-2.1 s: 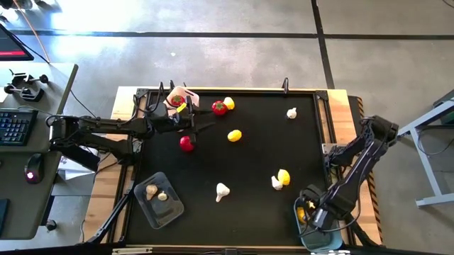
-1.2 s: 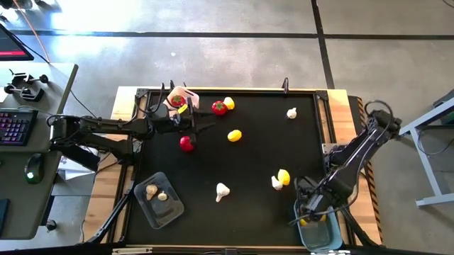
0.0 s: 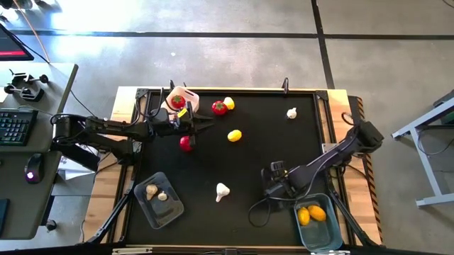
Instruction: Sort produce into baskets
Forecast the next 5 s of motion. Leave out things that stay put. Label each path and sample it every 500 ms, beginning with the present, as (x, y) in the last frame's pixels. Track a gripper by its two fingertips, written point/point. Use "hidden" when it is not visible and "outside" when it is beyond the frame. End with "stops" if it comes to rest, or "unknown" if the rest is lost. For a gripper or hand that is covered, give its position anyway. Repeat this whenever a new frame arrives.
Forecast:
white garlic bulb: hidden hidden (245, 164) (232, 157) (228, 157) (227, 156) (226, 156) (226, 157) (207, 168) (186, 180) (165, 193)
left gripper: (214, 125)/(214, 118) (214, 125)/(214, 118) (213, 131)/(213, 125) (214, 142)/(215, 135) (218, 153)/(219, 142) (222, 157)/(224, 146) (223, 157)/(225, 149) (223, 157)/(224, 151) (204, 168)/(206, 164) (183, 182)/(187, 177) (162, 195)/(167, 191)
right gripper: (278, 189)/(273, 178) (278, 186)/(274, 179) (254, 171)/(251, 164) (234, 161)/(232, 153) (232, 160)/(229, 154) (231, 160)/(228, 153) (230, 160)/(227, 150) (229, 160)/(224, 147) (229, 155)/(225, 143) (228, 149)/(226, 138) (228, 143)/(228, 133)

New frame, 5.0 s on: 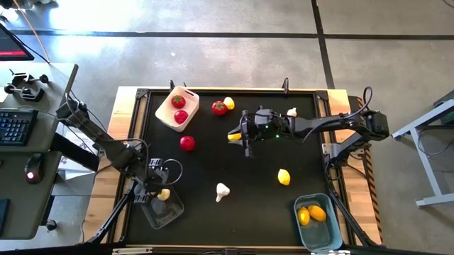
white garlic bulb: (163, 194) (163, 192) (163, 186) stops
left gripper: (160, 196)/(166, 192) (159, 194)/(168, 189) (161, 193)/(170, 187) (181, 175)/(187, 169) (203, 155)/(204, 153) (205, 152)/(205, 150) (206, 145)/(206, 142) (206, 127)/(206, 125) (206, 118)/(205, 116) stops
right gripper: (228, 142)/(228, 133) (228, 142)/(228, 133) (232, 134)/(232, 125) (233, 120)/(236, 111) (233, 115)/(236, 109) (233, 115)/(236, 109) (233, 115)/(236, 109) (233, 112)/(236, 106) (233, 109)/(236, 103) (230, 109)/(234, 100) (225, 112)/(230, 99)

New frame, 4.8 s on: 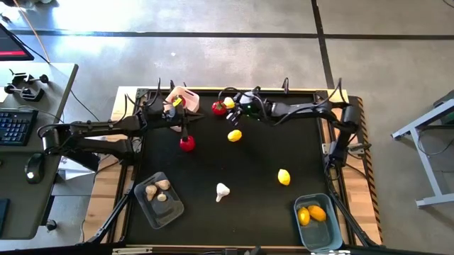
right gripper: (226, 113)/(231, 100) (223, 111)/(228, 98) (225, 110)/(229, 96) (227, 108)/(230, 95) (229, 107)/(231, 95) (229, 104)/(231, 94) (235, 103)/(236, 92) (228, 106)/(230, 94) (221, 106)/(227, 95) (218, 104)/(228, 98) (218, 104)/(228, 99)

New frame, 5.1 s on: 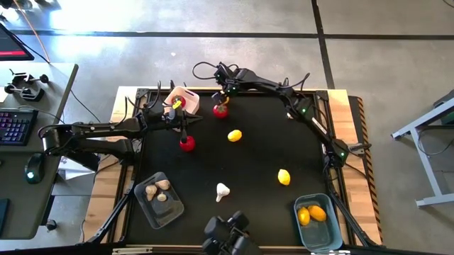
yellow lemon: (223, 100) (237, 98) (248, 99) (252, 103) (255, 107) (258, 111) (282, 152) (307, 192) (320, 215) (318, 212) hidden
right gripper: (219, 104)/(228, 99) (232, 101)/(241, 97) (243, 103)/(251, 97) (249, 107)/(255, 100) (253, 112)/(257, 103) (257, 116)/(259, 106) (282, 156)/(281, 147) (308, 196)/(304, 187) (322, 219)/(316, 210) (320, 222)/(313, 213) (314, 221)/(305, 211)

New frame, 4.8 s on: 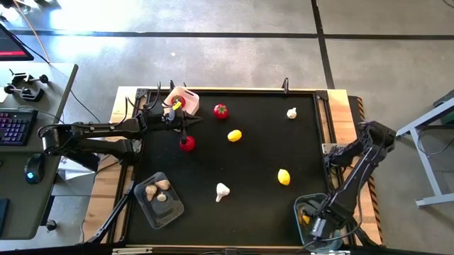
left gripper: (204, 120)/(204, 118) (204, 119)/(204, 117) (204, 118)/(203, 116) (204, 117)/(203, 115) (208, 117)/(207, 115) (214, 118)/(212, 113) (216, 118)/(213, 109) (218, 119)/(215, 107) (222, 119)/(219, 106) (225, 118)/(222, 106) (225, 116)/(224, 108)
right gripper: (320, 229)/(311, 220) (304, 207)/(297, 196) (286, 180)/(280, 168) (259, 147)/(259, 137) (245, 133)/(249, 124) stops

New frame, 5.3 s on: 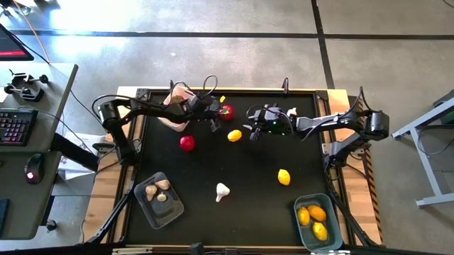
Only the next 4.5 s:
red tomato: (226, 112) (229, 110) (229, 110) (228, 111) (217, 110) (197, 107) (186, 102) (186, 102) (187, 105) (187, 107)
left gripper: (224, 115)/(223, 108) (217, 111)/(217, 108) (208, 112)/(207, 110) (205, 112)/(204, 109) (198, 108)/(197, 106) (187, 105)/(186, 103) (183, 103)/(181, 101) stops
right gripper: (243, 126)/(248, 118) (228, 120)/(234, 108) (225, 117)/(230, 105) (223, 117)/(229, 104) (212, 115)/(217, 103) (193, 112)/(196, 101) (182, 107)/(186, 96) stops

